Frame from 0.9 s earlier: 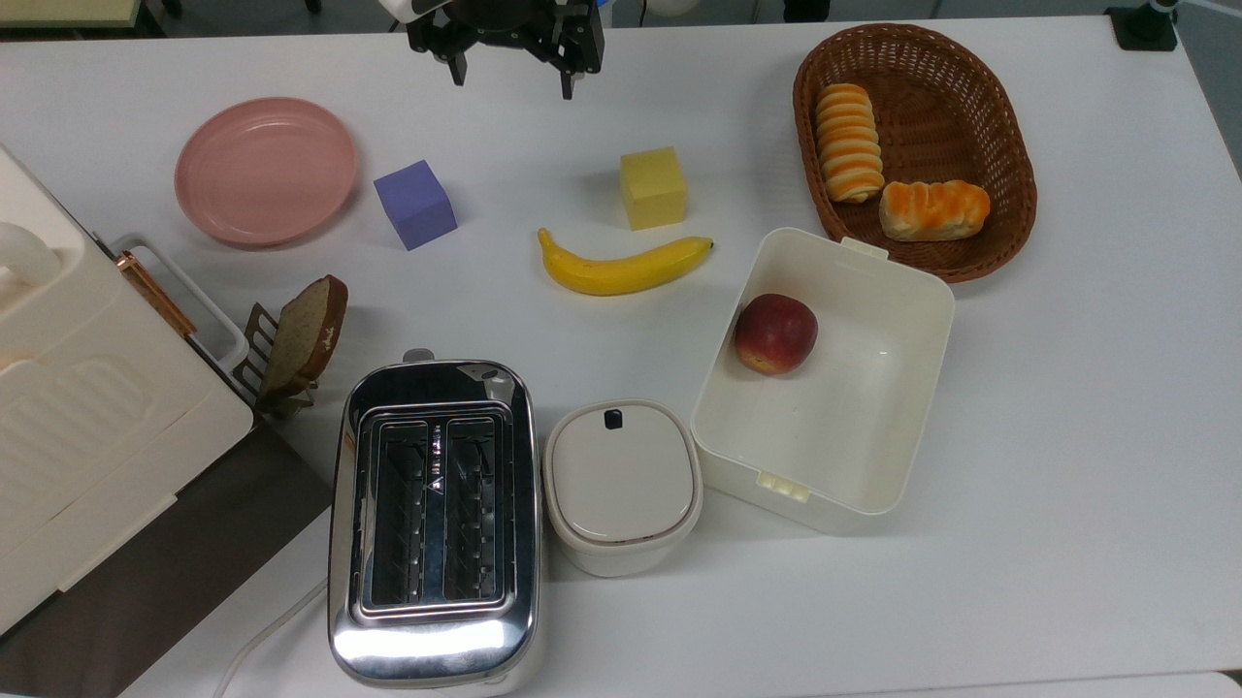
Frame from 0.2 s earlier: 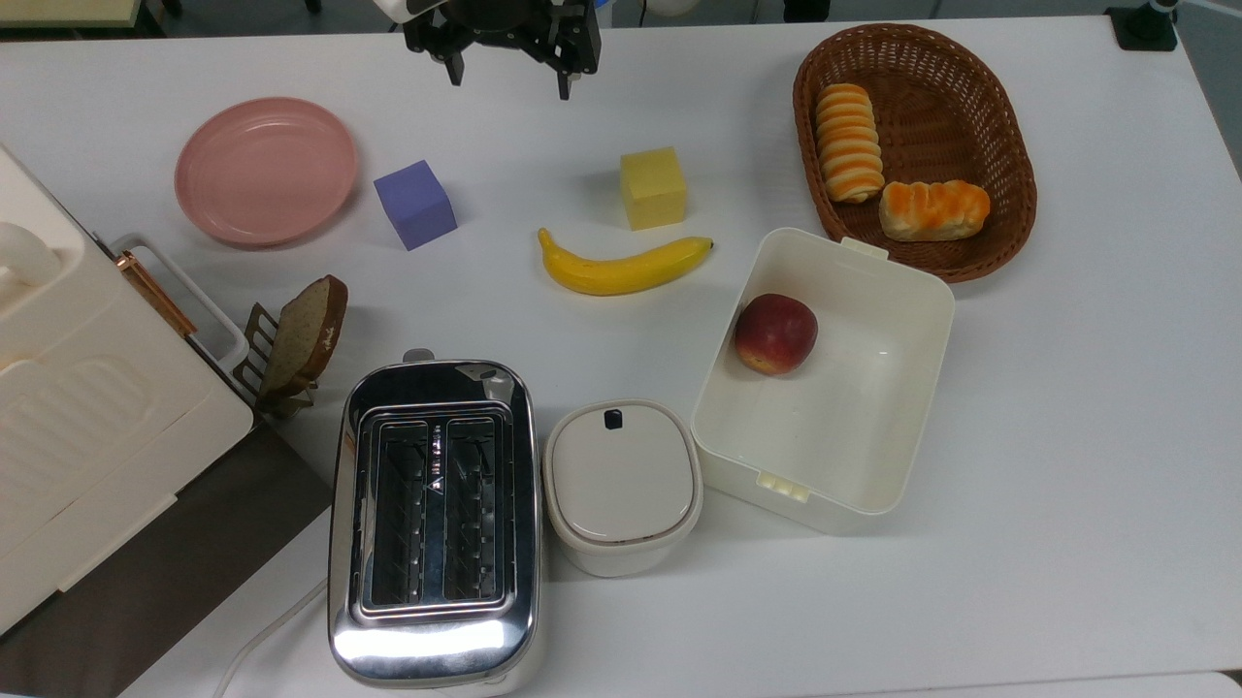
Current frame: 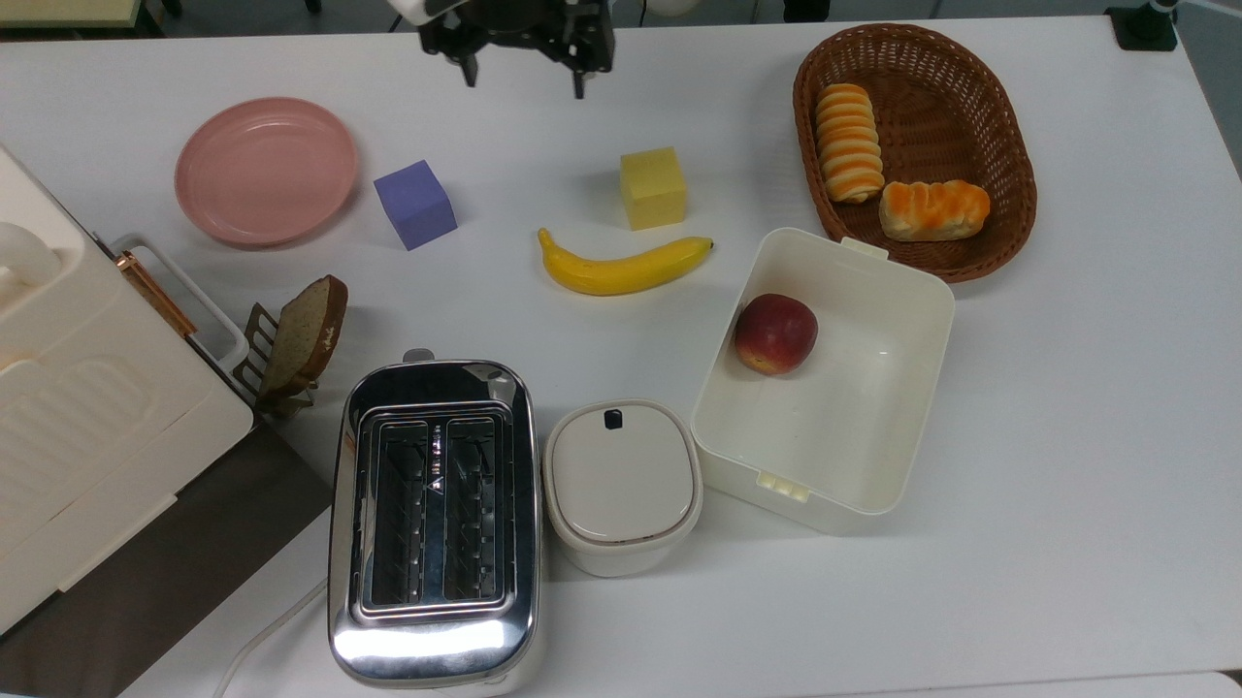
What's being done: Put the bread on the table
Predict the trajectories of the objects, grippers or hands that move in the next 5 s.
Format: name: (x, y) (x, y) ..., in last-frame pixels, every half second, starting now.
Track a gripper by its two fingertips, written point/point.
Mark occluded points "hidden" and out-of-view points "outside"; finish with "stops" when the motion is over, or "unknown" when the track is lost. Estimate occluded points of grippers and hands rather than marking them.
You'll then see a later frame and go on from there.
gripper: (479, 84)/(578, 95) (653, 81)/(748, 83) (822, 101)/(902, 105) (851, 130)/(922, 134) (846, 152)/(890, 155) (855, 111)/(858, 112) (724, 89)/(749, 89) (771, 60)/(855, 57) (832, 114)/(904, 116) (832, 135)/(879, 137) (849, 108)/(864, 109)

